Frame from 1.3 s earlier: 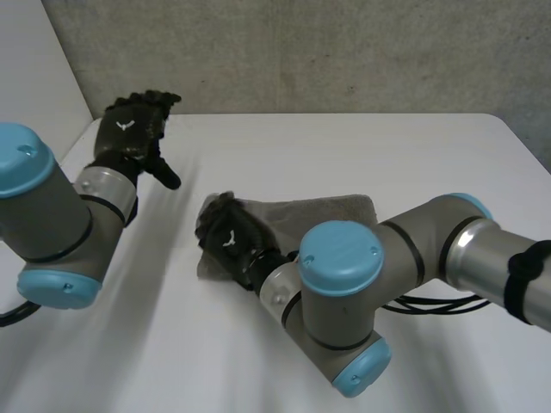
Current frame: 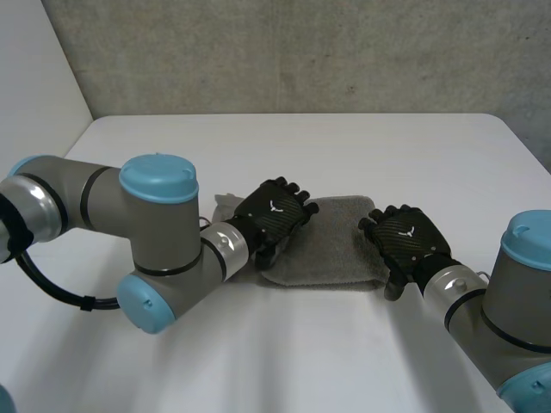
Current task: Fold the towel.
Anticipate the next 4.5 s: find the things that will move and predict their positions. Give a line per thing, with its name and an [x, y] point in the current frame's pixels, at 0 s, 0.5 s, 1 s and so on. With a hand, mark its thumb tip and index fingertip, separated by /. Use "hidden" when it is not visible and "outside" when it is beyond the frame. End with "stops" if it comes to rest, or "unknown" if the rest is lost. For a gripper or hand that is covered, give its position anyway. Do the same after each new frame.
gray towel: [294, 242] [293, 242] [290, 243] [290, 243] [290, 243] [320, 252] [309, 259] [305, 260] stops
left black-gloved robot hand: [262, 265]/[315, 207] [223, 257]/[260, 220] [189, 307]/[226, 262] [180, 289]/[226, 216] [201, 243]/[218, 156] [193, 235]/[202, 145] [194, 236]/[202, 146] [188, 196]/[187, 98] [180, 145]/[167, 37] [175, 114]/[155, 0]
right black-gloved robot hand: [391, 296]/[362, 225] [389, 299]/[359, 228] [387, 302]/[358, 232] [388, 288]/[362, 238] [384, 283]/[365, 240] [408, 242]/[386, 203] [307, 291]/[268, 223] [325, 244]/[294, 158] [379, 168]/[365, 67] [412, 122]/[408, 12]

